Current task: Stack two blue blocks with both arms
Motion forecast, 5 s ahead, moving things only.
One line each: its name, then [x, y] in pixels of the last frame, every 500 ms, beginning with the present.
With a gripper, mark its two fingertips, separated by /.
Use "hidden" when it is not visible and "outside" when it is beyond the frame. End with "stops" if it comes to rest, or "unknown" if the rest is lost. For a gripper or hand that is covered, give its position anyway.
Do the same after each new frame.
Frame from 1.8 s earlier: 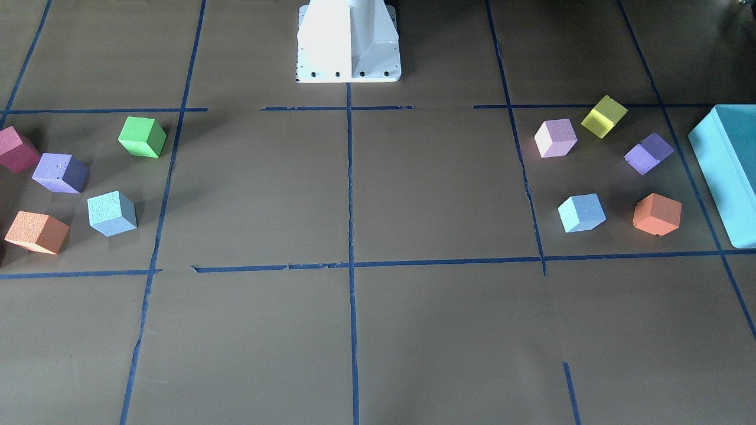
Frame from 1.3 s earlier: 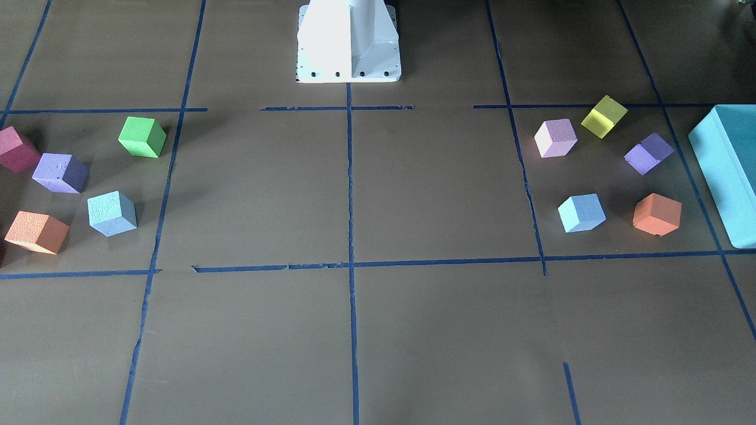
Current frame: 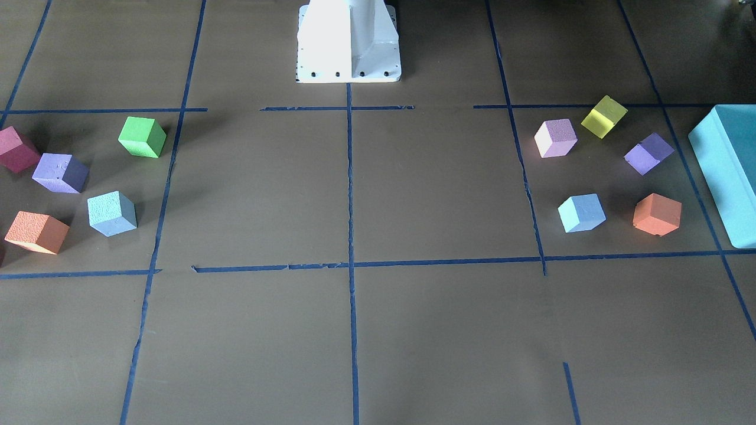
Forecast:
light blue block: [112, 214] [112, 214] [112, 214] [113, 214] [113, 214] [129, 211] [164, 207] [238, 202] [312, 197] [343, 195] [349, 195]
robot's left gripper: outside outside outside outside outside outside [750, 185]/[703, 177] [707, 192]/[662, 183] [700, 192]/[656, 183] stops
robot's right gripper: outside [55, 188]/[5, 197] [101, 198]/[54, 208] [124, 202]/[79, 213] [133, 209]/[91, 219] [132, 210]/[104, 217] [185, 204]/[157, 209] [280, 192]/[254, 193] [335, 192]/[310, 190] [363, 197]/[338, 195] [367, 197]/[339, 194]

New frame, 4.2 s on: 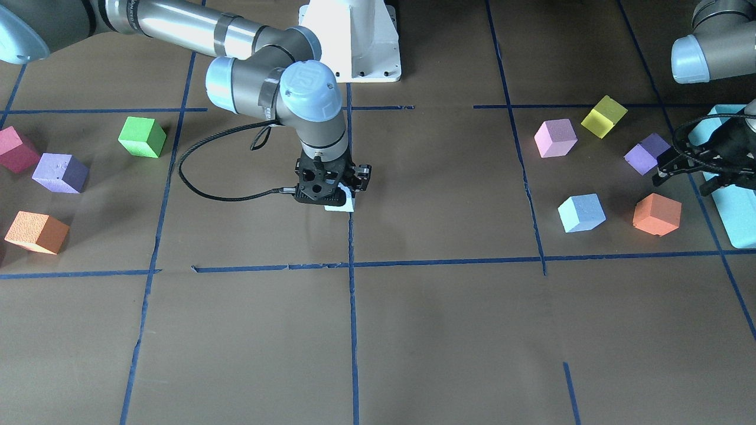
light blue block: [581, 212] [581, 212] [581, 212] [581, 212] [581, 212] [581, 212] [581, 212] [583, 213] [577, 208] [562, 196] [515, 182]
robot's left gripper: [700, 192]/[655, 183] [699, 191]/[655, 182] [699, 191]/[655, 182] [699, 191]/[655, 182] [652, 196]/[609, 188] [617, 207]/[574, 204] [610, 205]/[569, 205] [602, 208]/[562, 207] [588, 212]/[563, 210] [578, 199]/[555, 198] [537, 175]/[511, 175]
robot's right gripper: [352, 195]/[327, 192] [364, 197]/[339, 195] [371, 196]/[336, 193] [383, 179]/[340, 178] [356, 153]/[306, 152] [259, 161]/[201, 163] [183, 172]/[119, 175] [133, 177]/[65, 183] [118, 179]/[49, 185] [89, 177]/[19, 185] [13, 175]/outside

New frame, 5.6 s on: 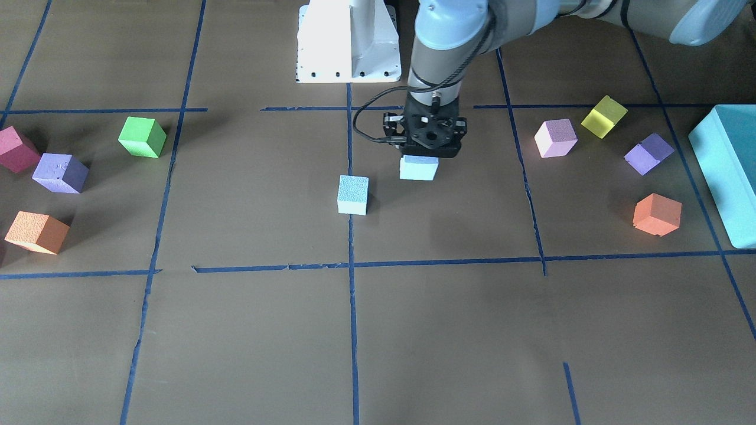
light blue block: [419, 162] [387, 173] [355, 183] stops
robot's left gripper: [431, 156]/[406, 155] [377, 171]/[352, 170] [368, 178]/[344, 178] [366, 176]/[342, 175] [363, 180]/[338, 178] [374, 181]/[332, 179] [376, 172]/[332, 169] [415, 143]/[366, 139] [553, 159]/[501, 152] [721, 165]/[668, 158] outside/[755, 159]

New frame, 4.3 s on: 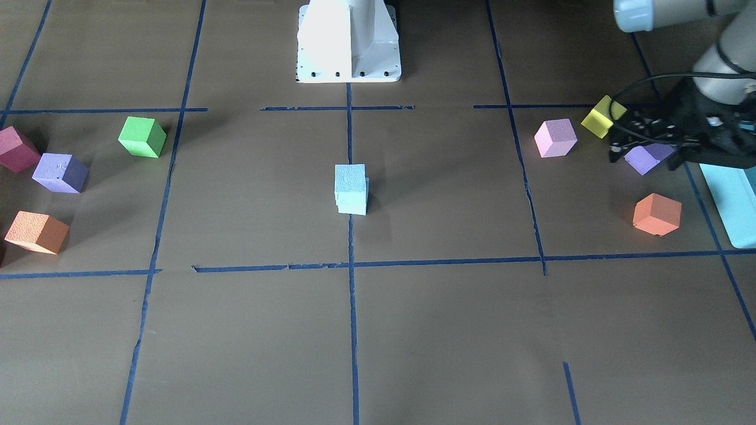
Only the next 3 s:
robot's left gripper: [665, 167]/[611, 159] outside/[738, 157] outside outside stops

